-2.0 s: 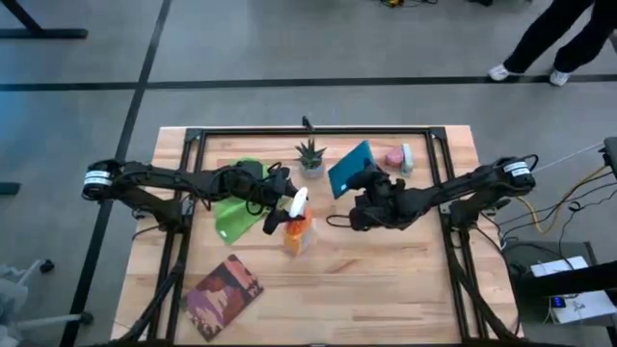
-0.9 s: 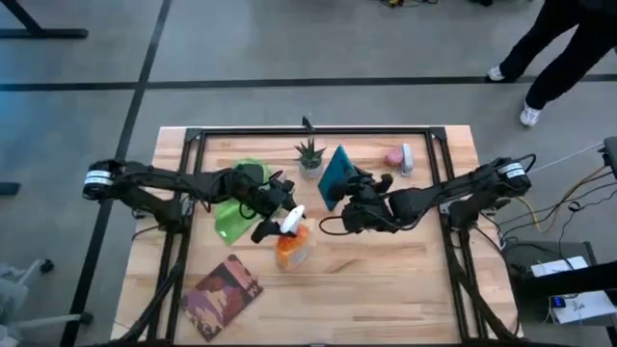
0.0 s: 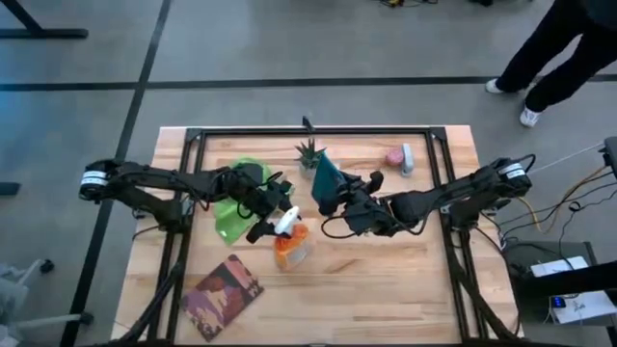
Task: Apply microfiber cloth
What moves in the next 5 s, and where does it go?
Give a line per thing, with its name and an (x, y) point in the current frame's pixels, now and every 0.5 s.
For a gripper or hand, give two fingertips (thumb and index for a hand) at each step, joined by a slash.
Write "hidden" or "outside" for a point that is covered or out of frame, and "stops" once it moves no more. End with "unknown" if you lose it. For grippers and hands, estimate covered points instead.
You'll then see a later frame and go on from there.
orange spray bottle: (291, 242) (292, 237) (293, 238) (293, 238) (293, 237) (292, 237) (292, 231) (296, 230) (299, 228) stops
left gripper: (291, 237)/(302, 220) (293, 235)/(305, 216) (293, 237)/(306, 216) (293, 239)/(307, 217) (293, 240)/(308, 216) (291, 239)/(305, 216) (288, 233)/(302, 212) (293, 230)/(306, 207) (299, 228)/(310, 202) (302, 227)/(313, 201) (304, 228)/(315, 202)
human hand: outside outside (576, 29)/(577, 39) (545, 23)/(547, 33) (495, 14)/(497, 23) (435, 7)/(438, 14) (415, 9)/(419, 16) (375, 8)/(379, 15) (334, 7)/(338, 14) (320, 19)/(325, 27) (292, 25)/(298, 33)

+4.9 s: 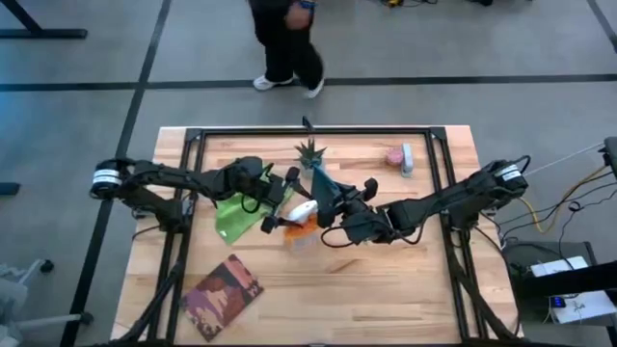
orange spray bottle: (301, 227) (300, 227) (298, 229) (297, 230) (295, 229) (292, 226) (290, 223) (289, 222) (289, 224) stops
left gripper: (303, 227)/(314, 200) (308, 233)/(319, 208) (303, 236)/(315, 211) (301, 236)/(313, 211) (299, 229)/(306, 209) (296, 224)/(301, 207) (294, 219)/(295, 205) (293, 217)/(292, 205) (293, 223)/(292, 205) (285, 227)/(286, 200) (271, 222)/(280, 195)
human hand: (286, 20)/(292, 29) (315, 43)/(321, 51) (286, 33)/(290, 41) (253, 8)/(257, 14) (234, 8)/(239, 13) outside outside outside outside (207, 2)/(212, 6) outside

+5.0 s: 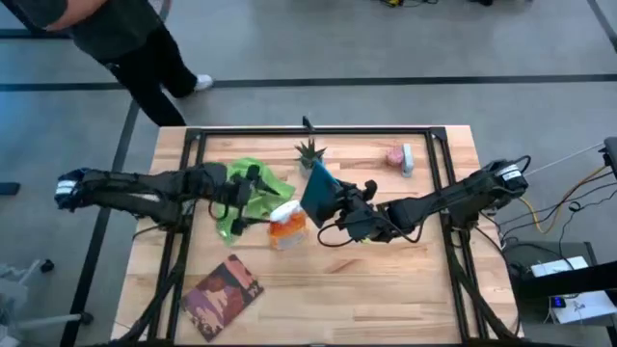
left gripper: (271, 222)/(280, 195) (272, 217)/(291, 196) (276, 220)/(297, 200) (279, 226)/(298, 203) (282, 230)/(300, 206) (285, 232)/(304, 209) (288, 234)/(308, 212) (288, 234)/(308, 214) (288, 234)/(308, 214) (290, 230)/(305, 213) (296, 223)/(302, 210)

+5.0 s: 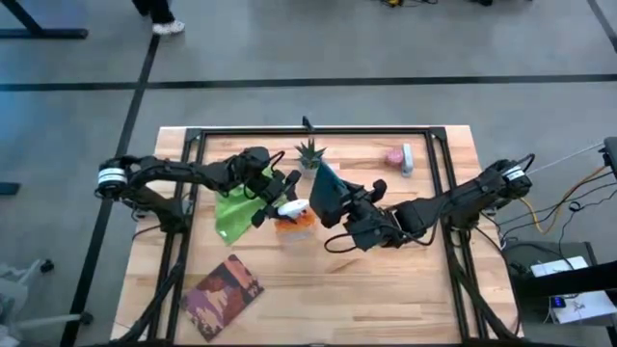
teal flat case: (329, 192) (328, 190) (328, 191) (327, 192) (327, 192) (327, 193) (325, 186) (321, 181) (317, 180) (301, 178) (296, 176)
left gripper: (296, 223)/(302, 210) (291, 220)/(297, 206) (289, 222)/(296, 207) (291, 222)/(304, 201) (293, 222)/(308, 201) (294, 221)/(307, 200) (292, 222)/(305, 200) (290, 220)/(301, 196) (288, 224)/(299, 200) (286, 222)/(295, 198) (285, 221)/(292, 195)
right gripper: (327, 203)/(335, 194) (326, 201)/(334, 192) (326, 202)/(334, 193) (326, 203)/(334, 194) (326, 203)/(334, 194) (326, 203)/(334, 194) (322, 199)/(330, 189) (317, 194)/(325, 184) (313, 192)/(321, 182) (302, 190)/(309, 181) (298, 189)/(305, 179)

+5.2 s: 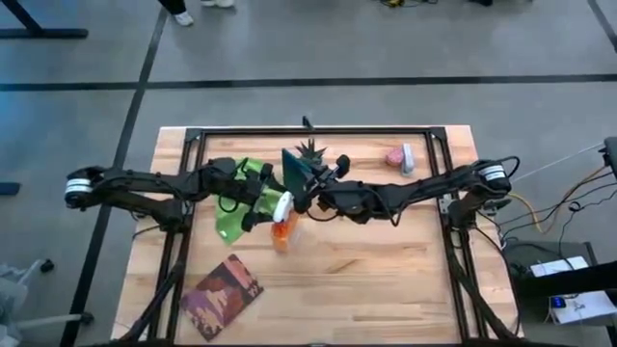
orange spray bottle: (284, 226) (287, 223) (288, 222) (288, 222) (286, 224) (282, 226) (283, 226) (280, 228) (274, 233) stops
teal flat case: (297, 175) (301, 174) (305, 174) (307, 171) (308, 165) (310, 159) (310, 157) (310, 153) (313, 149) stops
left gripper: (284, 220)/(291, 194) (289, 220)/(294, 195) (291, 219)/(295, 196) (290, 218)/(293, 199) (287, 220)/(290, 203) (283, 223)/(287, 207) (283, 222)/(288, 207) (280, 223)/(287, 206) (273, 227)/(285, 202) (271, 228)/(282, 201) (270, 234)/(277, 209)
right gripper: (299, 188)/(306, 178) (302, 187)/(309, 177) (306, 186)/(313, 177) (308, 183)/(315, 173) (310, 177)/(317, 167) (313, 171)/(319, 161) (314, 168)/(320, 159) (315, 164)/(322, 154) (319, 158)/(326, 149) (323, 156)/(328, 147) (326, 155)/(332, 147)

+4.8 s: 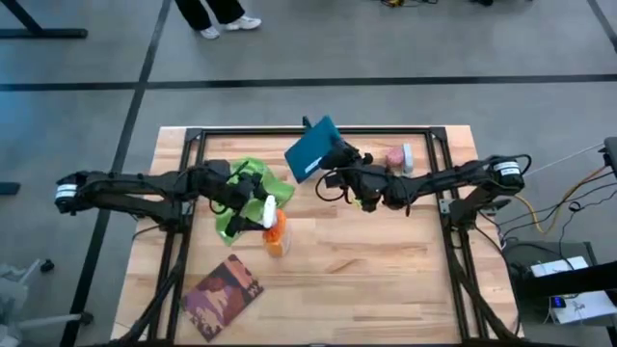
orange spray bottle: (275, 229) (275, 229) (276, 229) (303, 224) (328, 221) (350, 227) (371, 233) (385, 238) (387, 240) (390, 243) (391, 244)
teal flat case: (313, 149) (320, 144) (327, 139) (339, 126) (347, 117) (343, 121) (339, 125) (333, 136) (324, 156) (316, 175) (315, 185)
green microfiber cloth: (247, 197) (247, 197) (247, 197) (247, 197) (247, 197) (247, 197) (247, 197) (247, 197) (249, 196) (251, 196) (259, 198)
left gripper: (271, 229)/(279, 204) (269, 240)/(274, 216) (266, 251)/(270, 227) (293, 246)/(297, 222) (314, 242)/(318, 218) (311, 238)/(313, 216) (307, 234)/(308, 214) (299, 227)/(299, 210) (285, 216)/(284, 203) (271, 204)/(269, 196) (271, 200)/(270, 194)
right gripper: (322, 157)/(328, 148) (332, 152)/(337, 144) (342, 147)/(347, 139) (355, 135)/(359, 127) (364, 126)/(368, 118) (362, 129)/(365, 122) (359, 133)/(363, 125) (353, 142)/(357, 135) (342, 161)/(346, 153) (331, 180)/(335, 172) (329, 188)/(334, 181)

